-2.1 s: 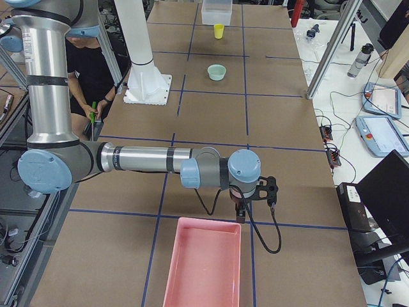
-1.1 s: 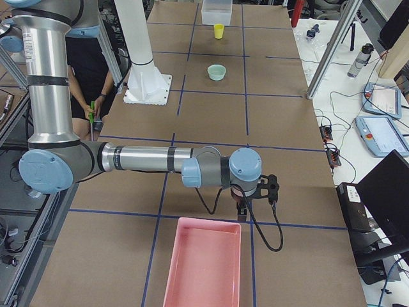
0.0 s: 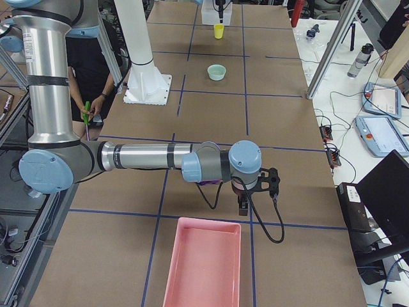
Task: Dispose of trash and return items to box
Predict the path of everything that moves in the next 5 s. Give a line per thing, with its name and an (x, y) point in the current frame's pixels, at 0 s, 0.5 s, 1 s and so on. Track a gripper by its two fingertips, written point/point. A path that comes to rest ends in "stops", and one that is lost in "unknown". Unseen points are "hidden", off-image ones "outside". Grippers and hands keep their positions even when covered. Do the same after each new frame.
yellow cup: (219, 31) (219, 31) (219, 31) (219, 31) (221, 24) (225, 15) (228, 6) hidden hidden hidden hidden
robot's left gripper: (222, 21)/(221, 26) (220, 25)/(219, 30) (218, 28)/(217, 32) (219, 32)/(219, 32) (219, 27)/(219, 27) (222, 16)/(222, 16) (227, 7)/(227, 8) outside outside stops
robot's right gripper: (243, 187)/(243, 210) (243, 188)/(243, 211) (243, 187)/(242, 211) (243, 180)/(244, 203) (240, 175)/(242, 197) (235, 174)/(236, 195) (223, 162)/(222, 182) (215, 155)/(213, 172) (206, 154)/(205, 170) (200, 156)/(199, 171) (199, 158)/(199, 172)

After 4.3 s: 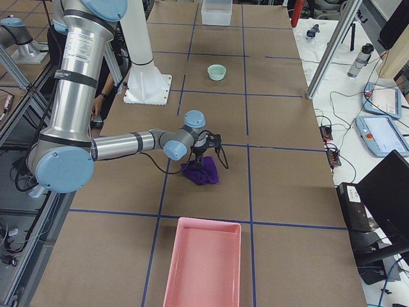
purple cloth: (201, 171) (202, 171) (203, 171) (203, 171) (208, 164) (219, 157) (224, 154) (229, 154) (233, 155) (233, 156) (233, 160)
yellow cup: hidden hidden hidden hidden hidden hidden (222, 4) (221, 8) (219, 12) stops
robot's left gripper: outside outside outside outside outside outside (223, 1)/(223, 2) (221, 10)/(221, 10) (220, 12)/(220, 12) (222, 11)/(220, 13) (227, 0)/(225, 5)
robot's right gripper: (201, 155)/(201, 170) (199, 158)/(199, 172) (200, 161)/(199, 170) (206, 165)/(206, 165) (212, 153)/(212, 153) (220, 143)/(220, 144) (226, 138)/(226, 138) (232, 136)/(231, 137) (234, 137)/(234, 137) (234, 137)/(234, 138) (234, 141)/(234, 142)

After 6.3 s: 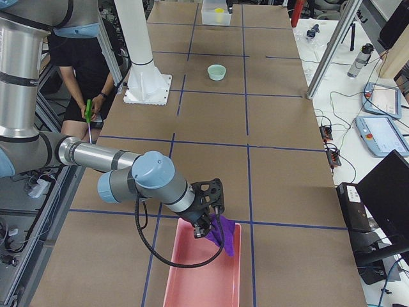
purple cloth: (221, 233) (206, 254) (191, 276) (189, 281) (191, 283) stops
pale green bowl: (217, 72) (217, 72) (217, 72) (217, 72) (217, 72) (217, 72) (217, 72) (217, 71) (225, 58) (232, 45) hidden
robot's left gripper: (229, 15)/(230, 17) (224, 36)/(226, 38) (224, 43)/(227, 45) (225, 49)/(227, 52) (222, 57)/(225, 62) (218, 62)/(220, 68) (215, 66)/(217, 73) (216, 70)/(216, 71) (219, 60)/(219, 60) (230, 43)/(230, 44) (237, 30)/(237, 30)
robot's right gripper: (212, 227)/(212, 228) (193, 259)/(193, 260) (186, 272)/(186, 273) (182, 269)/(182, 286) (183, 260)/(182, 290) (188, 247)/(188, 276) (202, 228)/(201, 255) (210, 207)/(209, 232) (213, 196)/(213, 219) (222, 188)/(222, 211) (224, 181)/(223, 203)

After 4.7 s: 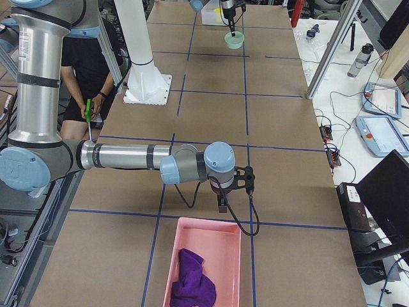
pale green bowl: (235, 40) hidden hidden hidden hidden (221, 7) stops
robot's left gripper: (233, 38)/(233, 39) (239, 24)/(239, 24) (240, 4)/(240, 4) outside outside outside outside outside outside outside outside

